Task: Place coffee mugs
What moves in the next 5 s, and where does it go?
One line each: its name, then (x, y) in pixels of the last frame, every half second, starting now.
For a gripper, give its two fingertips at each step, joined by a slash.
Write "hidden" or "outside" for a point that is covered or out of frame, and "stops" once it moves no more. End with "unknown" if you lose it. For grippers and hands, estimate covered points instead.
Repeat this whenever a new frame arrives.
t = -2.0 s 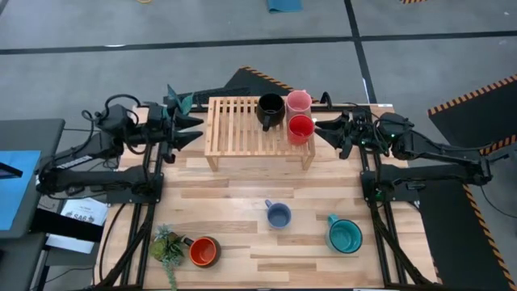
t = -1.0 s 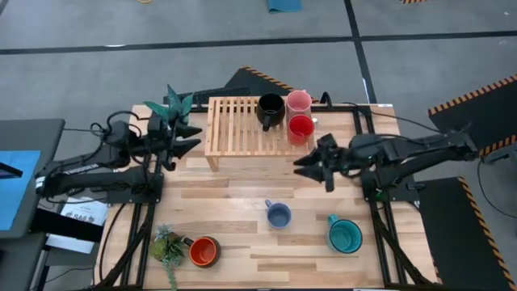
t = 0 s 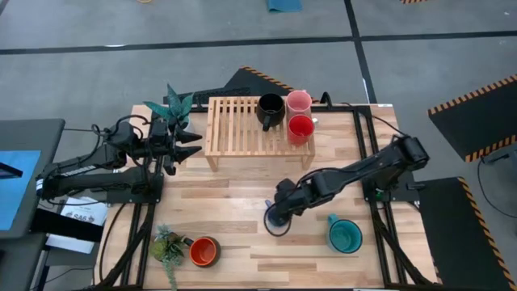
periwinkle blue mug: (278, 215) (278, 215) (279, 214) (278, 216) (263, 209) (262, 149) (264, 145) (267, 141) (268, 139) stops
robot's right gripper: (279, 217)/(286, 212) (275, 218)/(280, 214) (290, 211)/(295, 207) (286, 215)/(291, 211) (274, 201)/(275, 200) (271, 142)/(271, 141) (277, 138)/(278, 137) (277, 132)/(278, 131) (277, 130)/(280, 128) (271, 129)/(276, 125) (271, 125)/(280, 118)

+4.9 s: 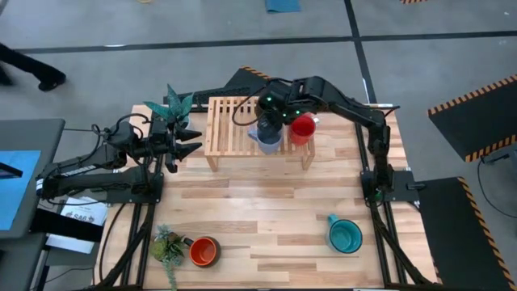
dark mug with orange interior: (204, 251) (204, 251) (204, 251) (204, 251) (204, 251) (204, 251) (204, 251) (204, 251) (204, 251) (204, 251) (206, 230)
robot's left gripper: (202, 134)/(202, 143) (201, 133)/(201, 142) (201, 134)/(201, 143) (201, 134)/(201, 143) (200, 129)/(200, 138) (208, 131)/(209, 140) (203, 150)/(201, 160) (203, 191)/(199, 202) (208, 233)/(202, 244) stops
robot's right gripper: (269, 126)/(278, 119) (277, 145)/(283, 134) (302, 187)/(306, 175) (311, 193)/(315, 185) (300, 173)/(302, 164) (308, 116)/(311, 108) (309, 171)/(312, 160) (310, 166)/(313, 156) stops

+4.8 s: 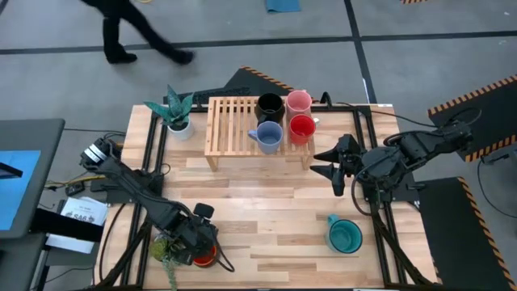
dark mug with orange interior: (204, 251) (208, 198) (212, 146) (216, 102) (229, 103) (233, 103) stops
robot's left gripper: (208, 234)/(204, 244) (209, 228)/(209, 229) (208, 145)/(208, 145) (213, 91)/(213, 91) (225, 93)/(225, 93) (230, 89)/(231, 92) (231, 78)/(235, 87) (230, 66)/(236, 75) (248, 84)/(251, 96) (231, 100)/(234, 111) (230, 97)/(233, 109)
robot's right gripper: (311, 167)/(315, 157) (311, 167)/(315, 157) (311, 168)/(314, 157) (306, 167)/(310, 158) (297, 165)/(302, 156) (296, 165)/(302, 156) (296, 165)/(301, 156) (295, 160)/(299, 150) (312, 165)/(315, 154) (341, 213)/(344, 203) (351, 225)/(358, 218)

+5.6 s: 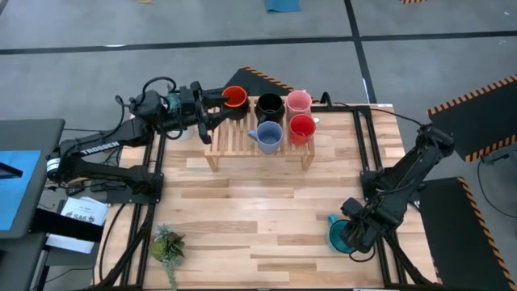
teal mug: (343, 235) (313, 223) (268, 201) (240, 194) (232, 191) (235, 192) (239, 199) (239, 199) (239, 199) (238, 199) (234, 200)
robot's left gripper: (230, 97)/(233, 108) (224, 92)/(227, 105) (211, 88)/(214, 102) (208, 88)/(212, 102) (208, 89)/(212, 103) (208, 89)/(212, 103) (209, 89)/(213, 103) (210, 105)/(212, 117) (223, 132)/(224, 144) (227, 172)/(233, 180) (228, 188)/(235, 195)
robot's right gripper: (350, 231)/(358, 224) (324, 213)/(325, 213) (274, 185)/(275, 185) (243, 189)/(244, 188) (237, 185)/(240, 183) (236, 186)/(242, 180) (242, 186)/(248, 179) (283, 178)/(287, 168) (315, 186)/(320, 180) stops

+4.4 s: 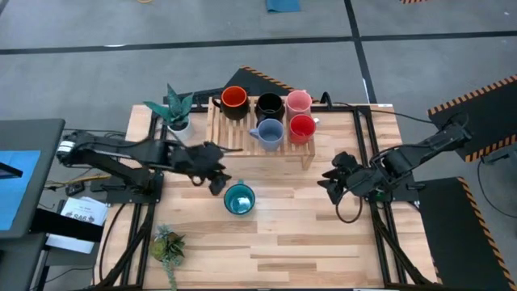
teal mug: (239, 199) (235, 200) (230, 200) (229, 184) (229, 157) (229, 140) stops
robot's left gripper: (227, 167)/(232, 176) (229, 186)/(236, 193) (230, 195)/(232, 196) (219, 153)/(219, 153) (221, 129)/(221, 129) (225, 127)/(225, 127) (225, 114)/(227, 120) (228, 96)/(230, 102) (220, 153)/(220, 153) (195, 164)/(195, 164) (194, 166)/(194, 166)
robot's right gripper: (317, 183)/(322, 176) (315, 183)/(320, 176) (315, 183)/(320, 176) (315, 182)/(320, 174) (313, 182)/(318, 175) (313, 180)/(318, 173) (313, 179)/(318, 173) (306, 178)/(310, 171) (299, 176)/(300, 171) (306, 173)/(306, 173) (311, 186)/(311, 186)

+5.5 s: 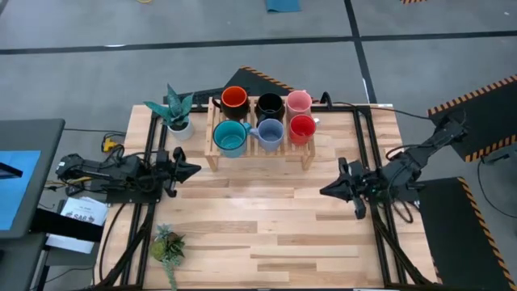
robot's right gripper: (321, 192)/(321, 192) (319, 173)/(319, 173) (330, 171)/(330, 171) (323, 175)/(323, 175) stops

